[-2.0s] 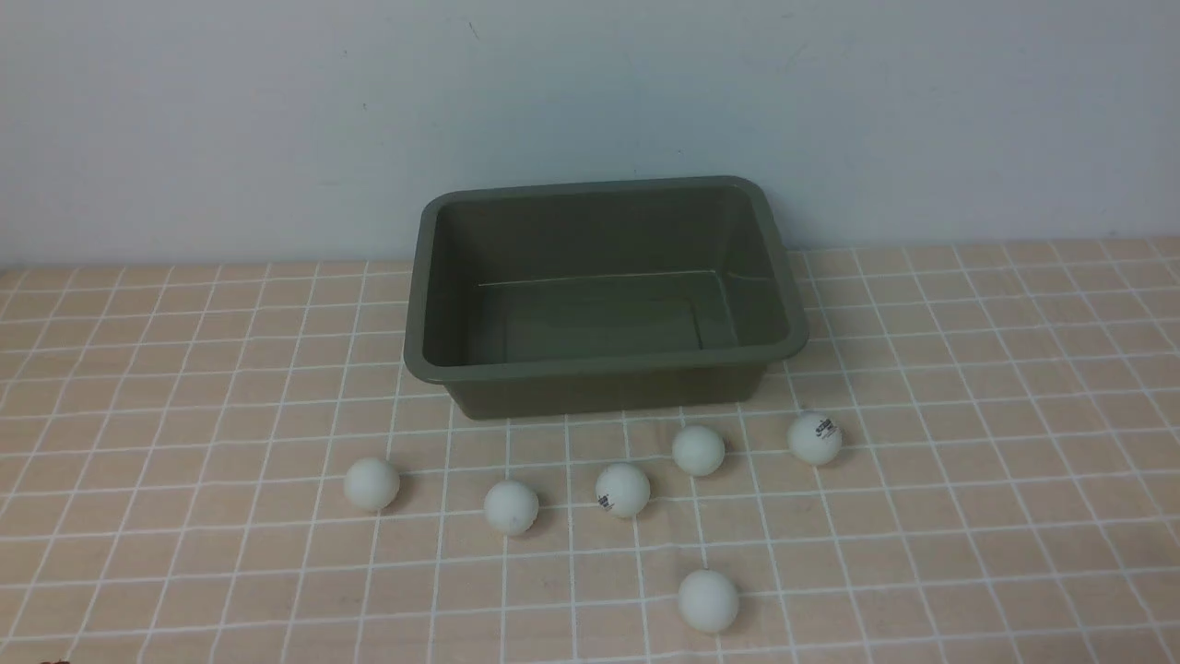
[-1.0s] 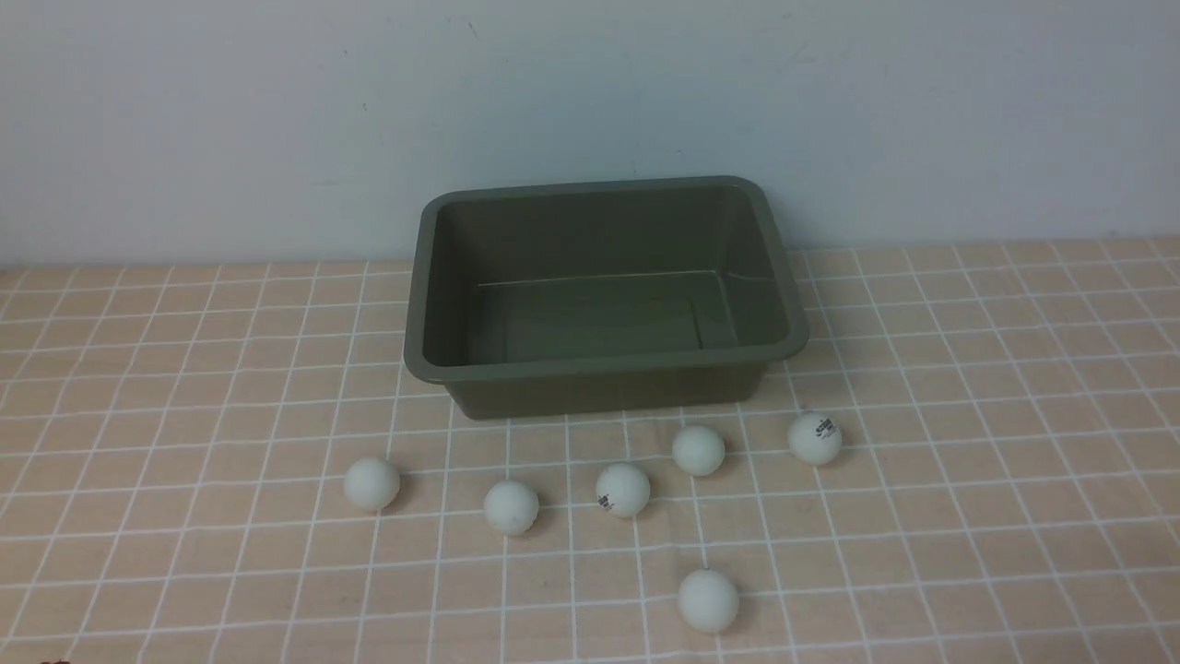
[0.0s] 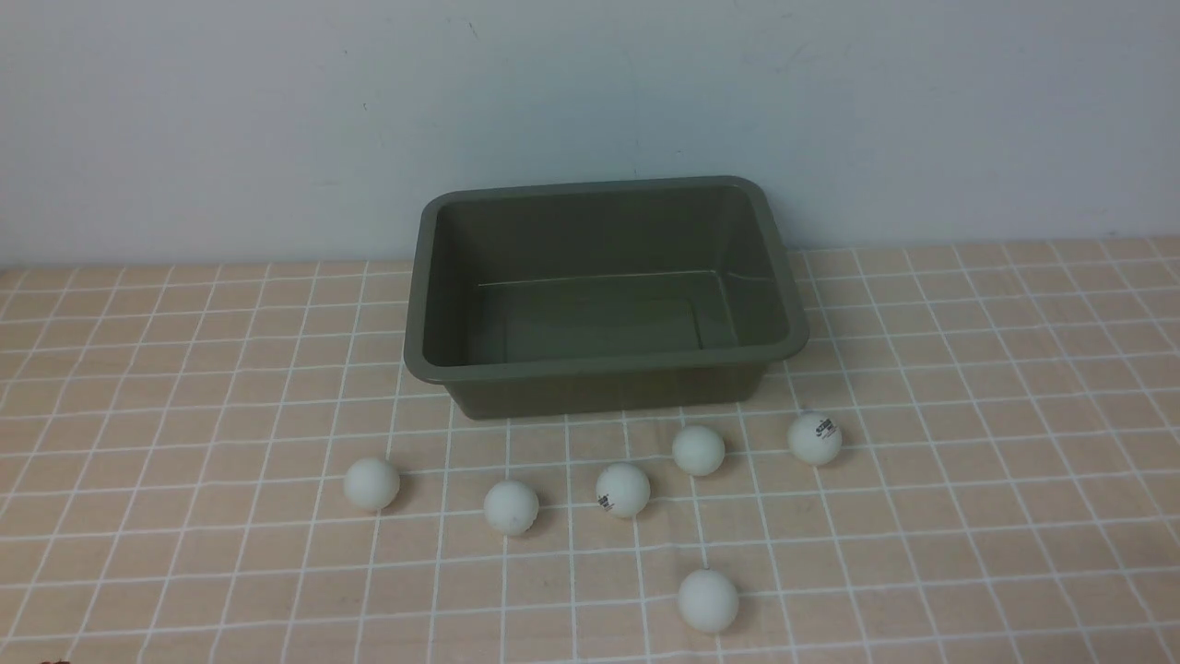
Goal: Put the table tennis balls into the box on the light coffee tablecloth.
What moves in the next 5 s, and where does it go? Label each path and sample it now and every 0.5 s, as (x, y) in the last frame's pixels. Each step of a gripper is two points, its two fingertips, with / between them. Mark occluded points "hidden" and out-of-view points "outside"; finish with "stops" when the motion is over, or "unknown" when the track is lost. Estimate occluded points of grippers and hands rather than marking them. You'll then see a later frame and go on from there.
robot's left gripper: outside outside outside outside outside outside (74, 632)/(78, 631) (63, 614)/(67, 613) outside (106, 542)/(115, 546) (204, 423)/(257, 444)

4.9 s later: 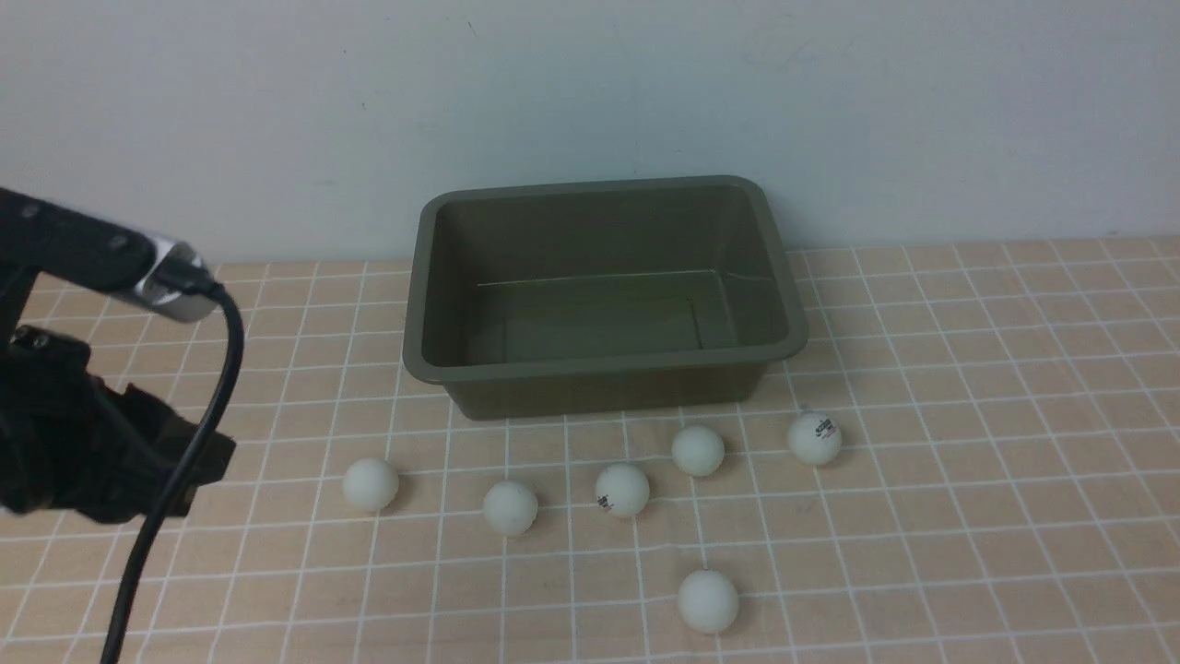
white table tennis ball: (372, 483) (372, 483) (372, 483) (372, 483) (362, 492) hidden hidden hidden (578, 321) (609, 308) (634, 297)
robot's left gripper: (182, 439)/(224, 459) (281, 442)/(329, 454) (321, 420)/(367, 440) (351, 450)/(394, 472) (362, 472)/(404, 497) (327, 356)/(374, 378) (498, 242)/(533, 266) (446, 129)/(512, 135) (438, 271)/(488, 268) (446, 533)/(505, 570) (486, 506)/(546, 537)

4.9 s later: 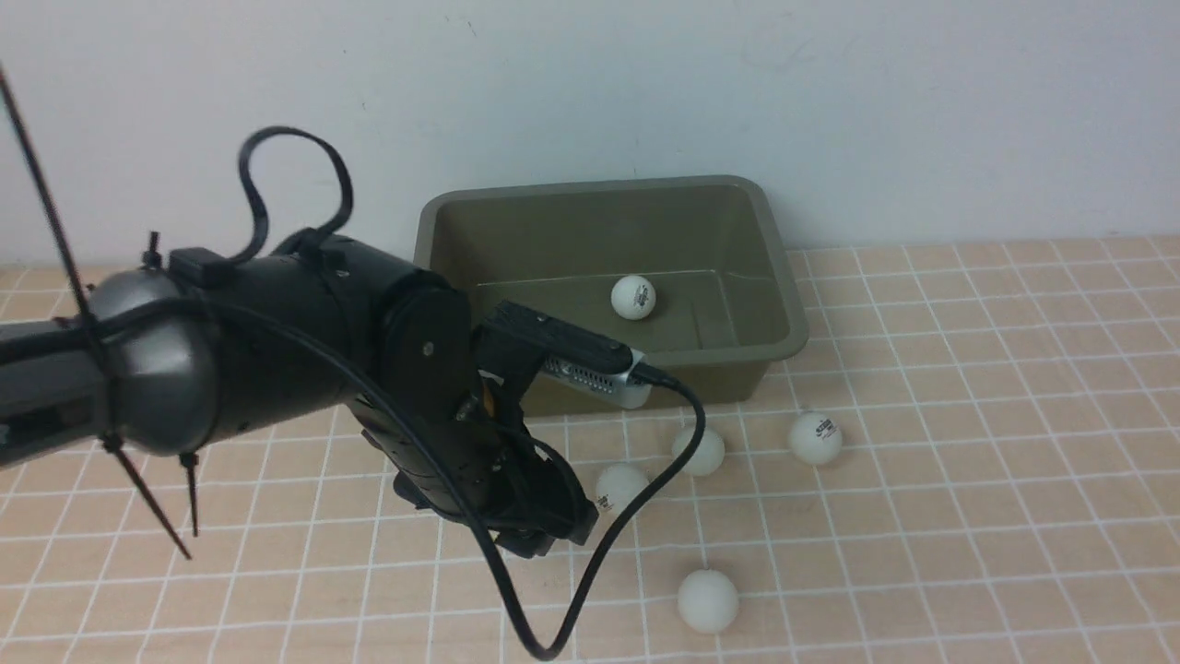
white table tennis ball: hidden (511, 507) hidden (564, 345) (535, 361) (511, 378) (533, 379) hidden (559, 373) hidden hidden
robot's left gripper: (487, 510)/(549, 541) (494, 471)/(552, 502) (496, 491)/(548, 522) (520, 430)/(568, 456) (491, 262)/(534, 286) (488, 191)/(535, 203) (488, 347)/(506, 355) (488, 555)/(503, 569) (539, 466)/(554, 480) (593, 433)/(628, 477) (588, 461)/(621, 509)
robot's right gripper: outside outside outside outside outside outside outside (1135, 648)/(1135, 648) (1047, 615)/(1047, 615) (1052, 592)/(1052, 592) (1051, 597)/(1051, 597)

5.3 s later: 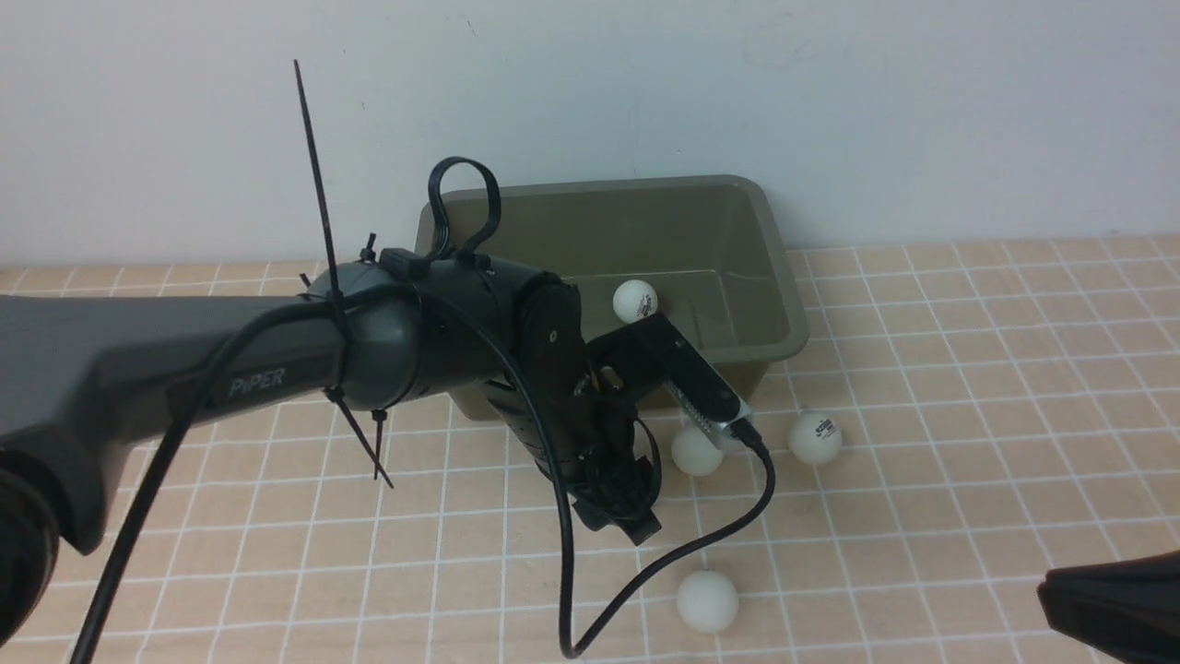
white table tennis ball: hidden hidden hidden hidden (502, 320) (487, 331) (489, 342) stops
white table tennis ball: (708, 599) (708, 599) (708, 599) (708, 599) (708, 599) (708, 599) (708, 599) (708, 599) hidden (726, 334) (684, 253)
robot's left gripper: (602, 471)/(635, 517) (617, 473)/(643, 515) (653, 206)/(691, 248) (514, 202)/(562, 247) (401, 131)/(443, 145) (342, 461)/(342, 461) (366, 422)/(366, 422) (346, 381)/(346, 381) (337, 357)/(337, 357) stops
robot's right gripper: (1052, 600)/(1052, 600) (1054, 601)/(1054, 601) (1056, 595)/(1056, 595) (1056, 597)/(1056, 597) (1061, 568)/(1061, 568) (1020, 508)/(1020, 508) (796, 545)/(796, 544) (704, 581)/(741, 535) (687, 611)/(732, 560) (722, 403)/(758, 369) (673, 260)/(706, 238)

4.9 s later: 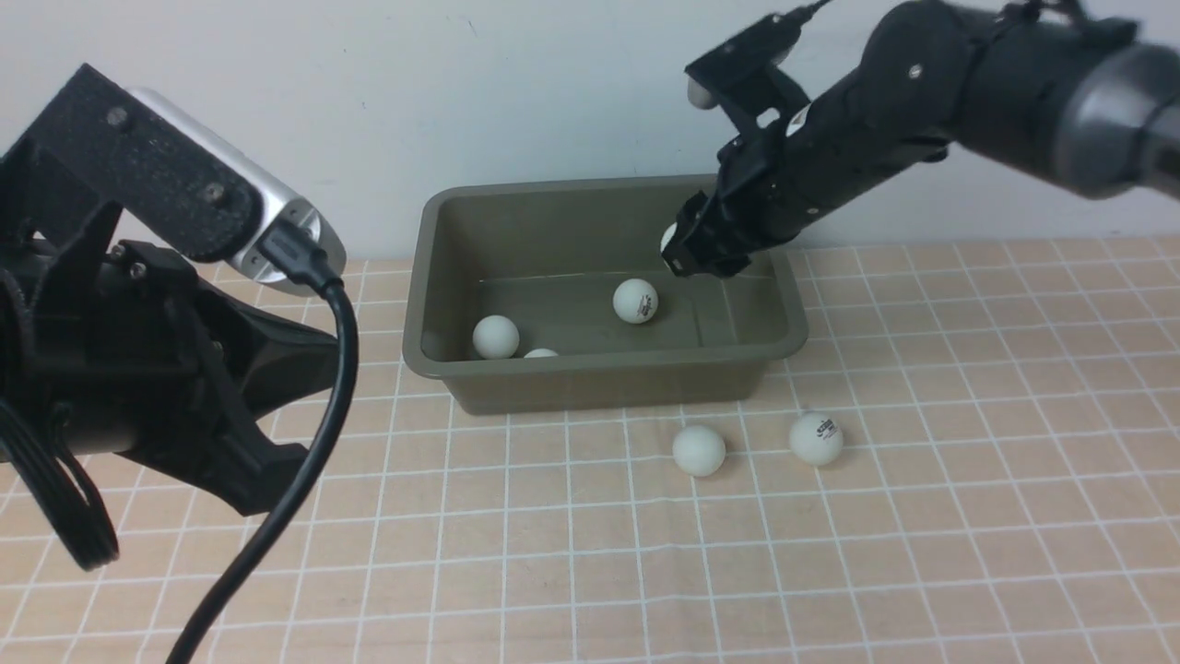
white table tennis ball: (686, 242) (675, 325) (673, 310) (673, 310) (667, 316) (655, 322) (646, 325) (638, 327) (618, 328) (603, 328) (603, 328)
white table tennis ball: (815, 437) (815, 437) (815, 437) (815, 437) (815, 437) (843, 412) (798, 247) (703, 246) (673, 307) stops
robot's right gripper: (677, 258)/(710, 234) (740, 178)/(782, 155) (902, 222)/(927, 215) (833, 398)/(868, 381) (796, 430)/(843, 410) (806, 435)/(839, 420) (749, 233)/(780, 219) (687, 162)/(728, 158) outside (823, 353)/(832, 348) (687, 450)/(719, 436)

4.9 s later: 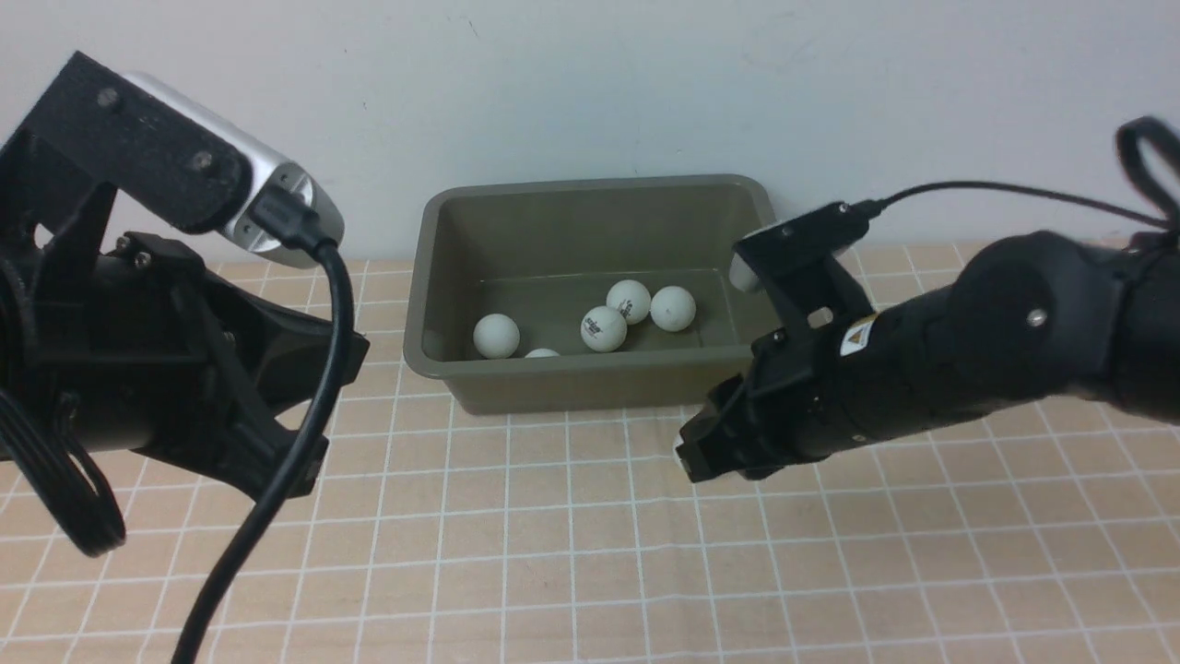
white table tennis ball: (627, 301) (627, 301) (627, 301) (627, 301) (627, 301) (627, 301) (552, 280) (497, 276) (488, 277) stops
white table tennis ball: (603, 328) (603, 328) (603, 328) (603, 328) (603, 328) (603, 328) (585, 342) (582, 348) stops
white table tennis ball: hidden hidden hidden hidden hidden (704, 304) (688, 291) (663, 305) (646, 321) (631, 336) (625, 341)
robot's left gripper: (357, 356)/(357, 356) (357, 358)/(357, 358) (357, 362)/(358, 362) (363, 363)/(363, 363) (363, 370)/(363, 370) (364, 371)/(364, 371) stops
robot's right gripper: (696, 440)/(716, 430) (675, 448)/(735, 431) (669, 441)/(724, 428) (692, 432)/(734, 417) (711, 305)/(750, 287) (679, 221)/(720, 205) (804, 59)/(853, 36) outside outside outside outside

